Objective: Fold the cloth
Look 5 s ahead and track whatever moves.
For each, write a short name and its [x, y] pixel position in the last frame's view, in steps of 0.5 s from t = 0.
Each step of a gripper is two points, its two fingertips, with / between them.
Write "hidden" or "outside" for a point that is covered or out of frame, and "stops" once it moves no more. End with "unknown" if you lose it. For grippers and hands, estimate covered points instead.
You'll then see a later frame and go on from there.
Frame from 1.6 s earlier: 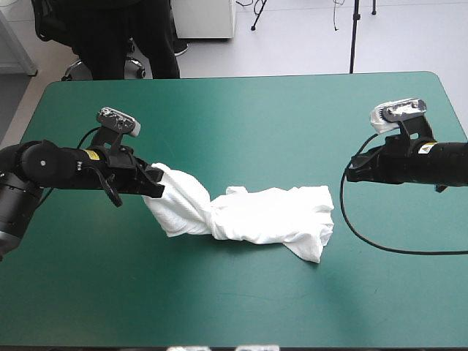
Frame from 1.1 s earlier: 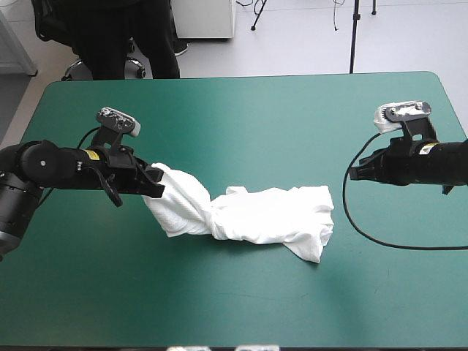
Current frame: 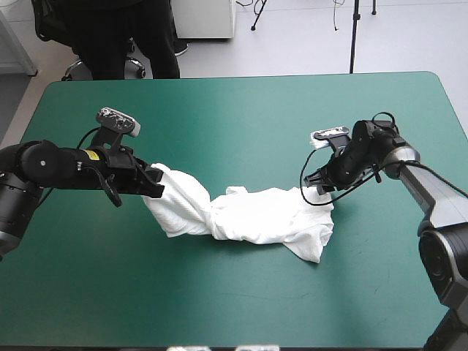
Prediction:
white T-shirt: [246, 211] [246, 212] [245, 211] [242, 209] [240, 207] [241, 205] [246, 200] stops
left gripper: [161, 170]/[159, 173] [160, 170]/[159, 174] [146, 164]/[145, 168] [111, 148]/[111, 153] [75, 132]/[76, 137] [80, 134]/[81, 139] [133, 141]/[133, 146] [154, 131]/[152, 138] [154, 136]/[149, 149] [154, 141]/[146, 159] [158, 151]/[149, 174]
right gripper: [317, 178]/[322, 194] [312, 187]/[316, 196] [321, 182]/[323, 187] [351, 155]/[352, 160] [381, 128]/[380, 134] [379, 124]/[378, 131] [337, 131]/[337, 137] [321, 117]/[323, 125] [323, 115]/[329, 130] [326, 114]/[336, 136] [333, 122]/[345, 150]

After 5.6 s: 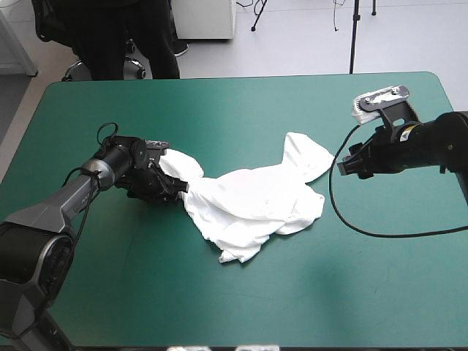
white T-shirt: [244, 197] [244, 197] [244, 197] [244, 197] [242, 197] [236, 175] [233, 174] [232, 184] [231, 193] [235, 219] [241, 224]
left gripper: [167, 174]/[162, 200] [169, 178]/[166, 196] [171, 181]/[169, 192] [173, 184]/[171, 189] [171, 186]/[169, 190] [147, 162]/[145, 166] [124, 155]/[123, 160] [104, 158]/[105, 163] [85, 161]/[87, 167] [116, 186]/[117, 192] [157, 193]/[156, 198]
right gripper: [350, 148]/[363, 178] [334, 162]/[344, 188] [318, 175]/[326, 198] [309, 187]/[314, 204] [301, 197]/[304, 203] [320, 147]/[322, 152] [343, 125]/[345, 130] [365, 119]/[365, 126] [387, 114]/[385, 121] [365, 169]/[365, 176] [335, 177]/[336, 182]

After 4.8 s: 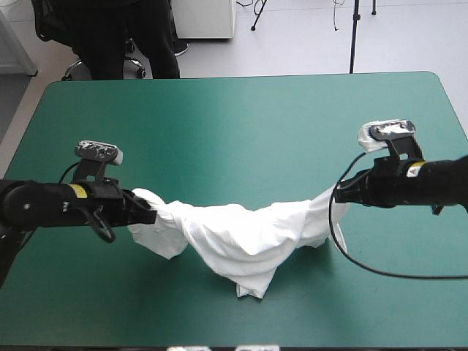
white T-shirt: [240, 232] [244, 210] [244, 207] [244, 205] [244, 205] [244, 205] [244, 205] [244, 205] [245, 201] [246, 195] [246, 187]
left gripper: [148, 203]/[147, 208] [174, 175]/[173, 180] [163, 171]/[154, 186] [150, 173]/[137, 197] [160, 189]/[147, 210] [166, 194]/[155, 212] [163, 197]/[156, 209] [161, 201]/[158, 206] [154, 192]/[151, 195] [144, 177]/[142, 181] [133, 160]/[131, 164]
right gripper: [341, 186]/[341, 192] [324, 159]/[325, 164] [328, 140]/[335, 156] [347, 132]/[359, 160] [370, 153]/[382, 184] [367, 162]/[378, 190] [352, 180]/[360, 203] [337, 198]/[343, 215] [334, 188]/[339, 200] [336, 164]/[340, 172] [341, 139]/[343, 143]

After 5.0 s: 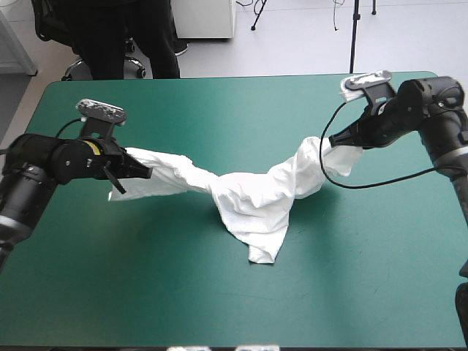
white T-shirt: [246, 189] [240, 162] [239, 159] [249, 206] [254, 224] [253, 219] stops
left gripper: [135, 162]/[133, 167] [91, 115]/[90, 120] [19, 88]/[19, 94] [43, 124]/[42, 131] [88, 144]/[88, 151] [133, 148]/[132, 153] [162, 150]/[158, 158] [159, 145]/[149, 168] [139, 151]/[127, 173] [137, 160]/[126, 182] [145, 166]/[134, 186]
right gripper: [339, 142]/[341, 146] [383, 81]/[384, 86] [450, 51]/[450, 58] [426, 95]/[425, 102] [387, 121]/[386, 127] [353, 127]/[353, 132] [332, 130]/[335, 138] [332, 121]/[342, 144] [339, 128]/[352, 155] [324, 177]/[340, 201] [300, 218]/[320, 238]

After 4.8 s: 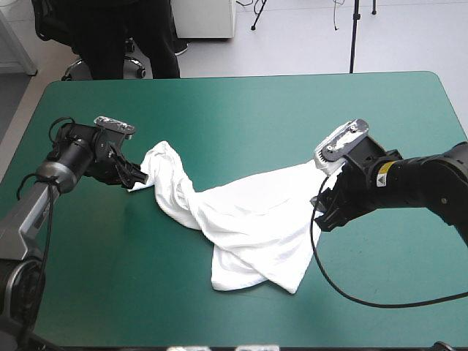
white T-shirt: [253, 216] [253, 216] [253, 216] [253, 215] [253, 215] [251, 211] [245, 193] [240, 161] [218, 164] [206, 214] [217, 229]
left gripper: [140, 167]/[129, 188] [151, 166]/[142, 184] [148, 178]/[145, 181] [146, 177]/[143, 181] [144, 177]/[141, 180] [140, 168]/[137, 172] [124, 132]/[122, 136] [100, 101]/[98, 107] outside outside [69, 90]/[69, 96]
right gripper: [312, 200]/[330, 223] [285, 243]/[308, 260] [295, 284]/[314, 287] [290, 280]/[304, 283] [286, 276]/[294, 279] [290, 252]/[293, 255] [329, 157]/[332, 161] [373, 75]/[377, 80] outside outside [370, 118]/[370, 124]

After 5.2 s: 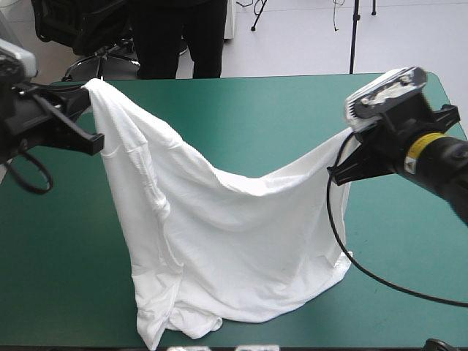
white T-shirt: [218, 227] [236, 206] [241, 201] [241, 209] [241, 212] [241, 212] [241, 212] [241, 212] [241, 212] [218, 207] [185, 202]
left gripper: [90, 91]/[89, 97] [135, 76]/[133, 80] [150, 82]/[148, 87] [166, 97]/[159, 117] [156, 105]/[145, 132] [147, 165]/[137, 193] [154, 225]/[144, 250] [168, 235]/[157, 257] [158, 251]/[155, 256] [121, 221]/[119, 226] [81, 187]/[78, 192]
right gripper: [356, 132]/[358, 137] [343, 117]/[347, 120] [330, 110]/[333, 114] [322, 108]/[329, 124] [361, 81]/[368, 107] [343, 131]/[357, 158] [351, 156]/[366, 183] [346, 162]/[363, 189] [351, 160]/[368, 187] stops

